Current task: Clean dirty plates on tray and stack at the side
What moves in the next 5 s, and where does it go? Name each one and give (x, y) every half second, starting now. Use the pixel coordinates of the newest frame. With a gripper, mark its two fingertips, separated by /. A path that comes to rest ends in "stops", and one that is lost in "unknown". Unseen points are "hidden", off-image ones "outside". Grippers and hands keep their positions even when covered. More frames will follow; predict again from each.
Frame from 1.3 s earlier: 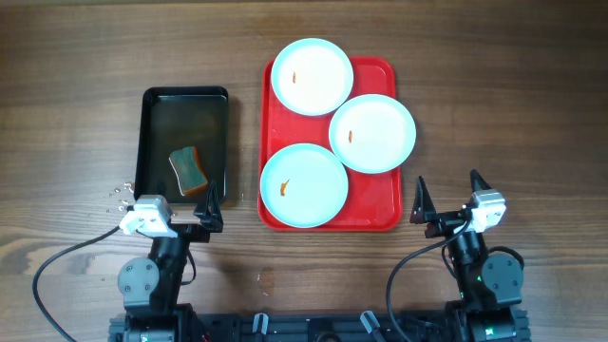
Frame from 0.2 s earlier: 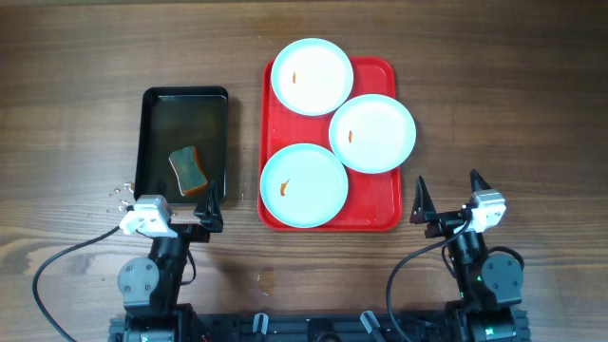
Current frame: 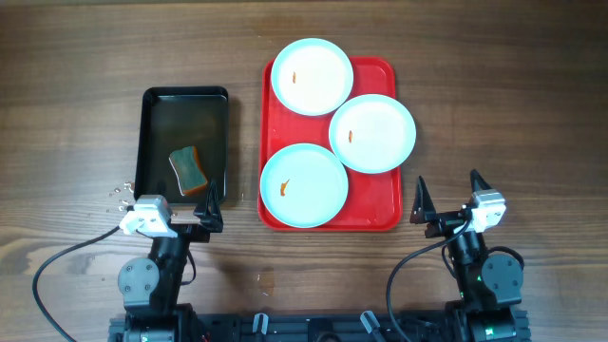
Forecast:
green and orange sponge: (188, 171) (188, 171) (188, 171) (188, 171) (188, 171) (188, 171) (188, 171) (190, 174) (192, 176) (195, 177) (199, 177)
robot's left gripper: (157, 182)/(206, 181) (158, 182)/(206, 181) (179, 173)/(224, 186) (175, 156)/(218, 146) (202, 181)/(235, 166) (159, 195)/(194, 171) (162, 191)/(200, 170) (159, 192)/(201, 169) (164, 173)/(190, 158) (188, 172)/(188, 172) (181, 153)/(195, 149)
robot's right gripper: (420, 177)/(470, 171) (420, 177)/(470, 171) (397, 195)/(438, 175) (399, 152)/(445, 133) (365, 157)/(397, 156) (343, 179)/(364, 179) (343, 181)/(357, 180) (349, 188)/(354, 188) stops

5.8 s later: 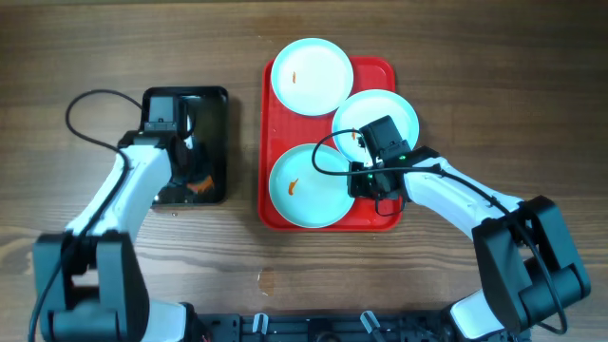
light blue plate: (312, 185) (312, 185) (313, 185) (314, 185) (316, 184) (316, 184) (316, 186) (316, 188) (319, 184) (328, 173) (334, 167)
green and orange sponge: (197, 177) (199, 177) (240, 182) (281, 188) (311, 192) (292, 189) (261, 177) (230, 164) (194, 165) (189, 184) (188, 188)
robot's left gripper: (191, 169)/(191, 169) (193, 171)/(193, 171) (194, 156)/(195, 156) (288, 162)/(289, 162) (314, 187)/(314, 187) (286, 184)/(286, 184) (252, 182)/(252, 182) (223, 155)/(223, 155) (186, 167)/(186, 167) (168, 177)/(211, 165) (168, 177)/(211, 164)
robot's right gripper: (352, 187)/(356, 187) (353, 187)/(357, 188) (352, 186)/(356, 187) (352, 186)/(356, 187) (353, 188)/(356, 188) (354, 191)/(356, 192) (346, 195)/(348, 195) (355, 196)/(357, 197) (367, 185)/(368, 185) (375, 160)/(376, 160) (382, 150)/(383, 150)

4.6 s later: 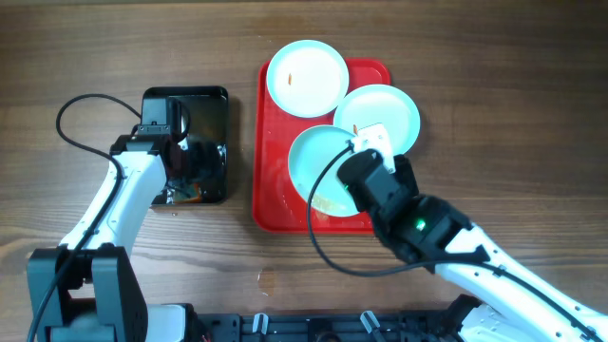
light blue plate: (332, 171) (335, 166) (338, 161) (340, 155) (338, 150) (337, 145) (345, 136) (362, 122) (419, 128) (481, 138) (489, 140)
robot's right gripper: (376, 159)/(376, 159) (377, 142)/(377, 142) (364, 141)/(364, 141) (361, 142)/(361, 142) (360, 141)/(361, 141) (360, 140)/(360, 140) (365, 133)/(365, 133) (400, 126)/(401, 126) (533, 147)/(533, 148) (513, 135)/(526, 151) (401, 126)/(421, 127)

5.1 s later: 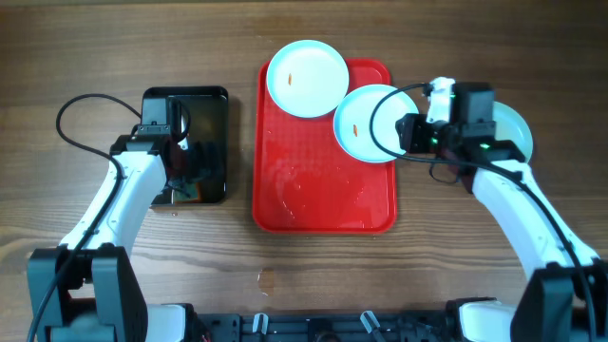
light blue plate: (376, 123) (376, 128) (369, 144) (351, 169) (339, 179) (337, 177) (334, 174) stops
green and orange sponge: (188, 188) (188, 188) (188, 188) (188, 188) (188, 188) (188, 188) (188, 188) (190, 189) (194, 186) (195, 184) (225, 173)
robot's left gripper: (168, 177)/(211, 164) (168, 177)/(211, 164) (168, 177)/(211, 164) (168, 177)/(211, 164) (168, 171)/(211, 159) (189, 187)/(230, 173) (179, 177)/(212, 165) (184, 182)/(185, 181) (182, 166)/(182, 166) (187, 172)/(187, 172) (199, 151)/(199, 151)
robot's right gripper: (399, 123)/(420, 124) (411, 126)/(423, 126) (415, 139)/(416, 139) (385, 171)/(390, 172) (371, 149)/(381, 148) (373, 169)/(376, 168) stops

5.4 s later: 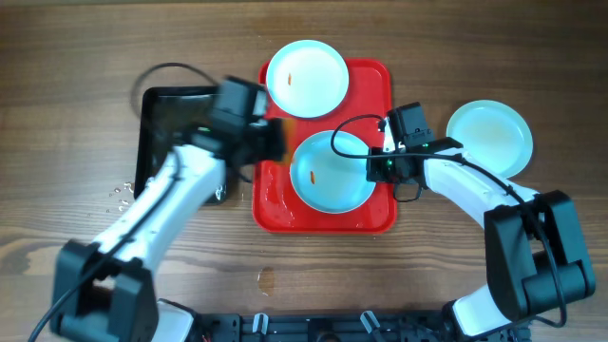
light blue plate: (333, 172) (333, 172) (333, 172) (326, 174) (328, 175) (334, 168) (341, 152) (348, 139) (347, 141) (346, 143) (349, 147)
green and orange sponge: (284, 141) (323, 175) (315, 180) (286, 178) (236, 168) (193, 162) (196, 177) (199, 189) stops
robot's left gripper: (281, 139)/(281, 139) (323, 166)/(323, 166) (308, 171)/(308, 171) (280, 170)/(280, 170) (228, 150)/(228, 150) (175, 152)/(175, 152) (158, 179)/(201, 165) stops
robot's right gripper: (373, 169)/(373, 169) (373, 169)/(373, 169) (372, 170)/(372, 171) (363, 175)/(364, 175) (368, 175)/(370, 175) (376, 176)/(376, 176) (387, 140)/(387, 140) (384, 135)/(384, 135) (372, 141)/(373, 141) (374, 141)/(374, 140) (381, 140)/(382, 140)

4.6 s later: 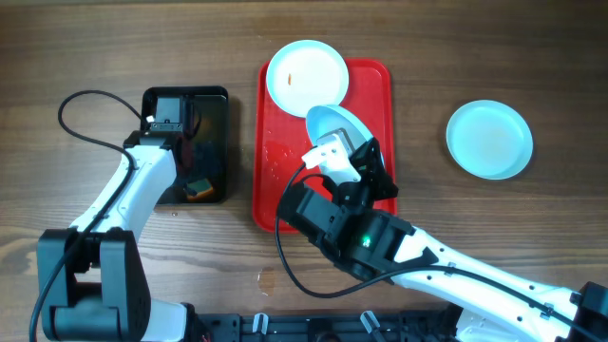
light blue plate: (346, 143) (350, 148) (435, 136) (488, 132) (489, 139) stops
light blue plate: (308, 79) (308, 79) (308, 79) (308, 79) (308, 79) (308, 79) (309, 80) (317, 128) (326, 158) (328, 162) (329, 162)
robot's left gripper: (158, 179)/(202, 165) (158, 179)/(202, 165) (158, 179)/(202, 165) (158, 179)/(202, 165) (158, 179)/(202, 165) (158, 179)/(202, 165) (158, 179)/(202, 165) (158, 179)/(202, 165) (158, 179)/(202, 165) (158, 179)/(202, 165) (185, 190)/(226, 174)
robot's right gripper: (374, 141)/(374, 140) (392, 136)/(392, 136) (492, 135)/(492, 135) (517, 157)/(522, 164) (429, 114)/(442, 120) (333, 88)/(353, 83) (334, 98)/(349, 97) (355, 129)/(355, 129) (356, 163)/(370, 167) (355, 139)/(369, 133) (366, 154)/(367, 153)

